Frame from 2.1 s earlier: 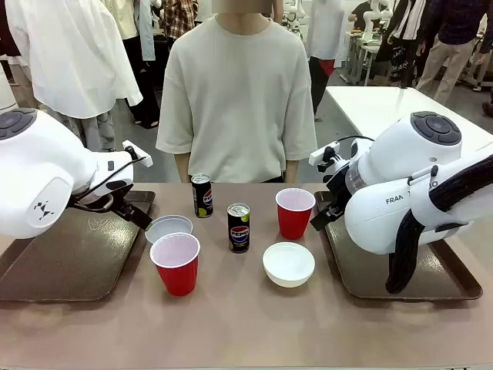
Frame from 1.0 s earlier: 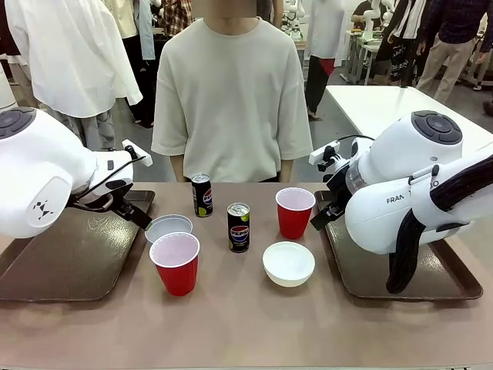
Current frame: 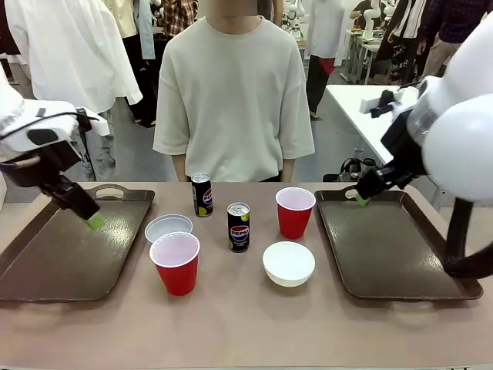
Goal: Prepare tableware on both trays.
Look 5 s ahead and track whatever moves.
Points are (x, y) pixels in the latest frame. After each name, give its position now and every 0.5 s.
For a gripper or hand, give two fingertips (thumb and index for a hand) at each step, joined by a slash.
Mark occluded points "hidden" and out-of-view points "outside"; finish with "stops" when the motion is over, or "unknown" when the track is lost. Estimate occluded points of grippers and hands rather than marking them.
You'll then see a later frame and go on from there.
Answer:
black Pepsi can: (202, 195) (202, 195) (202, 195) (202, 195) (202, 195) (202, 195) (202, 195) (202, 195) (202, 195) (197, 189) (109, 183)
hand on the left: outside outside outside outside outside outside (187, 153)/(183, 160) (205, 164)/(185, 178) (207, 180)/(196, 193) (206, 180)/(190, 187) (119, 178)/(90, 174)
robot's left gripper: (96, 225)/(69, 207) (96, 226)/(70, 209) (51, 220)/(49, 225) (18, 197)/(18, 223) (12, 170)/(10, 199) (9, 173)/(6, 203) stops
robot's right gripper: (400, 187)/(363, 201) (400, 188)/(361, 201) (394, 214)/(370, 196) (456, 212)/(441, 178) (451, 207)/(440, 171) (458, 206)/(447, 171) (458, 207)/(446, 171) (429, 190)/(402, 163) (363, 195)/(322, 186) (355, 210)/(315, 203) (341, 248)/(301, 245)

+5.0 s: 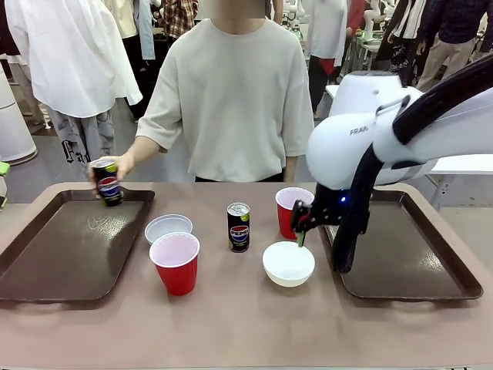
black Pepsi can: (109, 183) (82, 206) stops
red plastic cup: (294, 213) (294, 213) (294, 213) (294, 213) (294, 213) (294, 213) (294, 213) (295, 214) (295, 207) (278, 161) (240, 78)
white bowl: (289, 264) (289, 264) (289, 264) (287, 261) (308, 232) (320, 209) (365, 194) (402, 186) (431, 200) (461, 226) (447, 241)
hand on the left: (119, 178)/(90, 174) (94, 203)/(65, 197) (86, 149)/(85, 157) outside outside outside outside outside outside outside outside
hand on the right: outside outside outside outside outside outside outside (283, 192)/(314, 202) (279, 200)/(310, 215) (272, 160)/(281, 178) (258, 86)/(225, 95)
robot's right gripper: (341, 248)/(301, 245) (321, 262)/(304, 261) (311, 259)/(308, 259) (310, 260)/(308, 259) (331, 235)/(329, 235) (350, 204)/(348, 204) (376, 193)/(374, 193) (436, 190)/(434, 190) (442, 191)/(440, 191) outside (473, 248)/(472, 247)

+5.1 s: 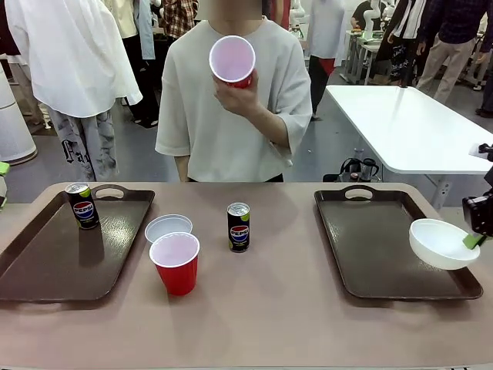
red plastic cup: (233, 62) (312, 132) (398, 203) stops
white bowl: (444, 244) (428, 239) (414, 238) (414, 241) stops
hand on the left: outside outside outside outside outside outside outside outside (197, 169)/(193, 175) (192, 198)/(165, 212) (198, 231)/(152, 245)
hand on the right: (255, 72)/(214, 78) (314, 140)/(304, 140) (377, 205)/(402, 197) outside outside outside outside outside outside outside outside
robot's left gripper: (8, 173)/(5, 203) (8, 173)/(5, 203) (8, 173)/(5, 203) (8, 173)/(5, 203) (8, 173)/(5, 203) (8, 173)/(5, 203) (8, 173)/(5, 203) (8, 173)/(5, 203) (8, 173)/(5, 203) (79, 186)/(58, 202) (73, 215)/(43, 219)
robot's right gripper: (470, 246)/(468, 246) (448, 237)/(446, 237) (437, 242)/(435, 242) (436, 247)/(433, 246) (459, 244)/(421, 236) (458, 233)/(426, 221) (406, 184)/(397, 149) (400, 177)/(395, 140) stops

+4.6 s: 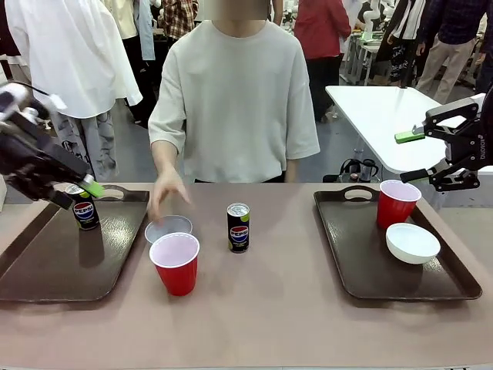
red plastic cup: (176, 263) (178, 264) (212, 114) (185, 116) (141, 166) (115, 209) stops
hand on the left: (191, 205)/(158, 221) (200, 237)/(151, 251) (200, 110)/(220, 122) (178, 112)/(187, 122) (152, 156)/(124, 163) (136, 197)/(87, 196) (150, 173)/(113, 167) outside outside outside outside
robot's left gripper: (96, 192)/(71, 205) (40, 218)/(11, 222) outside (3, 227)/outside (74, 230)/(40, 225) (12, 239)/outside (10, 237)/outside (102, 235)/(67, 226) (151, 251)/(118, 240) (168, 241)/(135, 235) (175, 231)/(142, 228)

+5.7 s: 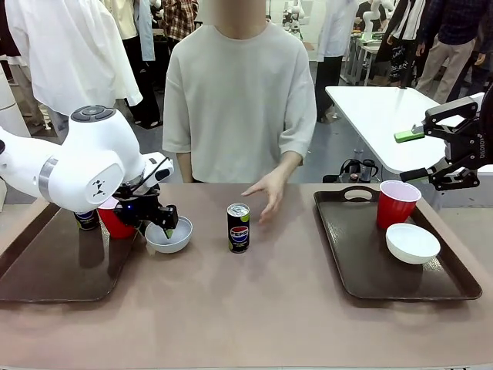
black Pepsi can: (239, 227) (234, 175) (229, 123) (234, 82) (291, 134) (348, 199) (362, 211) stops
light grey bowl: (169, 234) (171, 234) (173, 234) (109, 215) (56, 212) (38, 222) (45, 231) (59, 247) (62, 254) stops
hand on the right: (243, 194)/(262, 217) (243, 155)/(238, 172) (243, 116)/(215, 127) (248, 78)/(219, 86) (289, 127)/(297, 128) (336, 192)/(366, 185) (339, 197)/(366, 185) outside outside outside outside
robot's left gripper: (167, 236)/(151, 234) (163, 236)/(161, 236) (154, 231)/(153, 230) (91, 212)/(90, 212) (24, 202)/(23, 202) (19, 224)/(17, 224) (29, 231)/(28, 231) (43, 245)/(42, 245) (61, 245)/(33, 243) (64, 236)/(40, 234) (69, 222)/(49, 234)

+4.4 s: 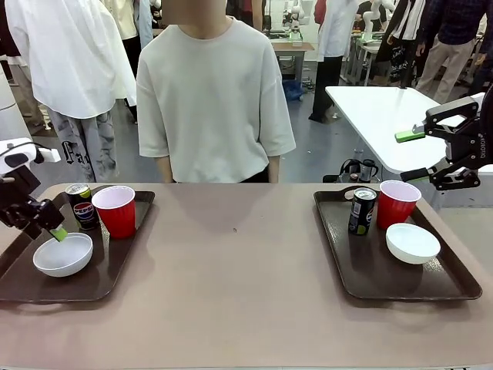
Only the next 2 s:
robot's left gripper: (62, 238)/(40, 236) (67, 235)/(45, 241) (50, 153)/(46, 187) (18, 138)/(25, 177) (26, 141)/(30, 180)

